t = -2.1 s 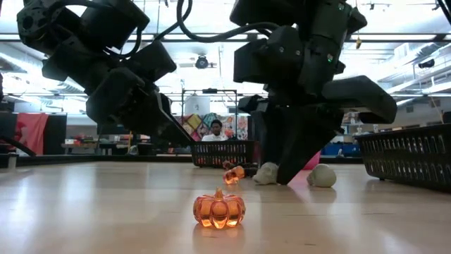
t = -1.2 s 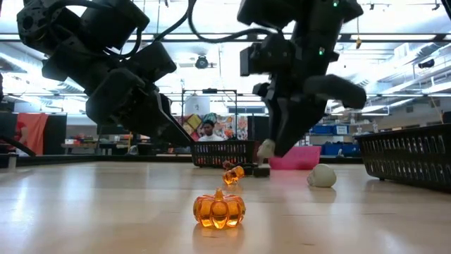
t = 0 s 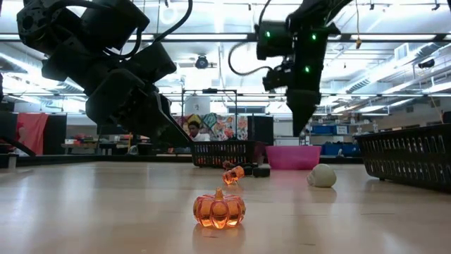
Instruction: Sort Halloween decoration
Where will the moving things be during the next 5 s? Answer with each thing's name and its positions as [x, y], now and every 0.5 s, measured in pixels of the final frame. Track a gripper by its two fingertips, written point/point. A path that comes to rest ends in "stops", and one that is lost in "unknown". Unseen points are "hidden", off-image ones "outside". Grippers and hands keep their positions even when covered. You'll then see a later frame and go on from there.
small white skull: [321, 176] [321, 176] [321, 176] [321, 175] [307, 163] [292, 152] [287, 158] [283, 164] stops
robot's right gripper: [295, 136]/[295, 134] [290, 117]/[280, 118] [327, 164]/[297, 160] [327, 176]/[301, 169] [313, 179]/[299, 174] [291, 144]/[283, 137] [291, 141]/[287, 134] [294, 148]/[291, 142] [293, 142]/[288, 132] [256, 135]/[250, 129] [243, 152]/[241, 146]

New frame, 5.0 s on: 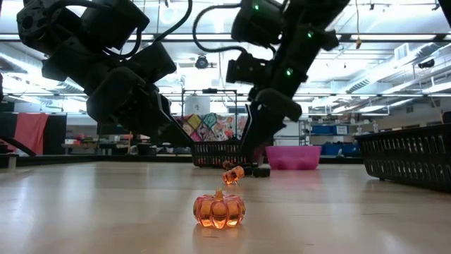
translucent orange pumpkin: [233, 175] [233, 175] [233, 175] [233, 175] [233, 175] [233, 175] [233, 175] [233, 175] hidden [244, 169] [239, 172]
small black decoration: [237, 168] [237, 168] [269, 157] [348, 130] [396, 114] hidden hidden hidden hidden hidden hidden
robot's right gripper: [243, 152]/[241, 146] [238, 174]/[238, 166] [244, 170]/[244, 169] [297, 117]/[295, 119] [408, 115]/[403, 121] [377, 82]/[369, 95] [245, 70]/[234, 80] [231, 179]/[210, 173] [234, 191]/[223, 188] [239, 154]/[234, 152] [233, 132]/[226, 134]

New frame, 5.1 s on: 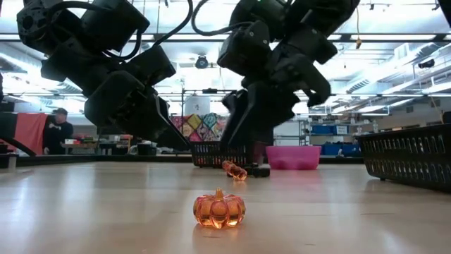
translucent orange pumpkin: [237, 172] [238, 172] [233, 153] [228, 129] hidden hidden hidden hidden hidden hidden hidden
robot's left gripper: [186, 146]/[183, 147] [186, 146]/[183, 148] [186, 146]/[183, 147] [186, 146]/[184, 147] [187, 146]/[184, 147] [191, 141]/[188, 141] [196, 133]/[195, 133] [194, 137]/[191, 138] [189, 143]/[186, 144] [188, 144]/[185, 146] [186, 147]/[183, 148]
robot's right gripper: [233, 144]/[223, 145] [231, 164]/[220, 161] [238, 177]/[232, 174] [226, 131]/[225, 128] [232, 130]/[236, 128] [224, 119]/[228, 117] [221, 135]/[225, 133] [218, 153]/[224, 147] [219, 165]/[224, 156] [226, 169]/[228, 162] [227, 165]/[228, 159]

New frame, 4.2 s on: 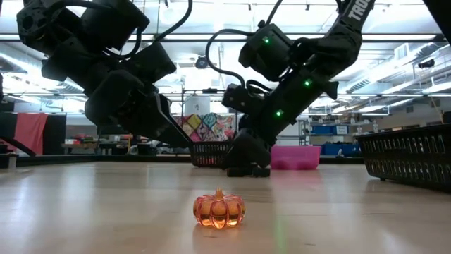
small black decoration: [261, 172] [262, 172] [262, 172] [262, 172] [262, 172] [262, 172] [272, 163] [289, 147] [306, 131] hidden hidden
robot's left gripper: [189, 143]/[186, 145] [188, 144]/[185, 146] [186, 147]/[182, 149] [186, 147]/[182, 149] [186, 147]/[182, 149] [186, 147]/[183, 148] [185, 148]/[182, 149] [194, 136]/[191, 137] [202, 124]/[200, 124] [207, 116]/[203, 118] [228, 141]/[223, 144]
robot's right gripper: [221, 166]/[225, 157] [226, 170]/[227, 164] [222, 136]/[224, 131] [227, 135]/[231, 130] [225, 117]/[229, 112] [252, 150]/[249, 149] [258, 179]/[252, 175] [267, 176]/[264, 174] [284, 144]/[282, 143] [388, 116]/[384, 118] [446, 137]/[426, 140]

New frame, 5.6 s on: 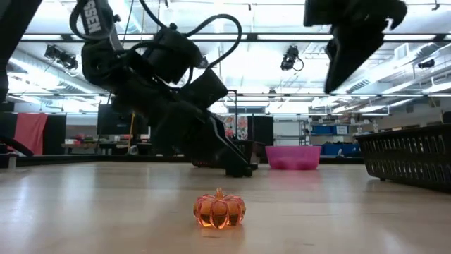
small black decoration: [238, 171] [241, 172] [254, 160] [323, 98] hidden hidden hidden hidden hidden hidden hidden
robot's left gripper: [245, 168]/[242, 171] [242, 172]/[240, 175] [241, 173]/[241, 173] [322, 93]/[322, 93] [411, 85]/[414, 83] [376, 63]/[372, 50] [275, 119]/[253, 116] [253, 116]/[200, 115] [263, 113]/[185, 111] [281, 149]/[204, 162] [269, 210]/[221, 228]
robot's right gripper: [334, 90]/[329, 93] [320, 89]/[319, 92] [301, 77]/[303, 78] [305, 60]/[307, 62] [315, 27]/[318, 31] [321, 21]/[323, 25] [324, 25]/[328, 27] [319, 48]/[325, 47] [310, 50]/[315, 54] [305, 42]/[310, 48] [307, 42]/[311, 48]

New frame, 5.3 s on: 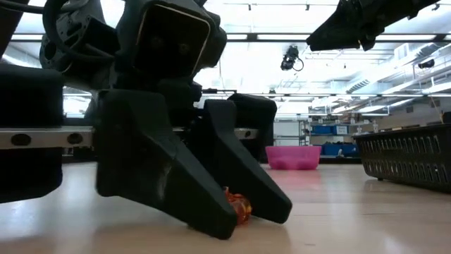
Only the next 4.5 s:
robot's left gripper: [254, 221]/[232, 230] [280, 180]/[271, 186] [272, 119]/[273, 123] [244, 128]/[249, 129] [247, 116]/[253, 119] [221, 107]/[222, 108] [212, 125]/[212, 124] [211, 154]/[214, 157] [227, 165]/[231, 170] [233, 169]/[235, 172]
robot's right gripper: [307, 43]/[311, 48] [303, 59]/[308, 62] [304, 57]/[309, 60] [298, 68]/[303, 70] [290, 64]/[294, 68] [259, 119]/[262, 118] [234, 154]/[236, 150] [233, 163]/[237, 159] [260, 139]/[261, 136] [273, 137]/[273, 133]

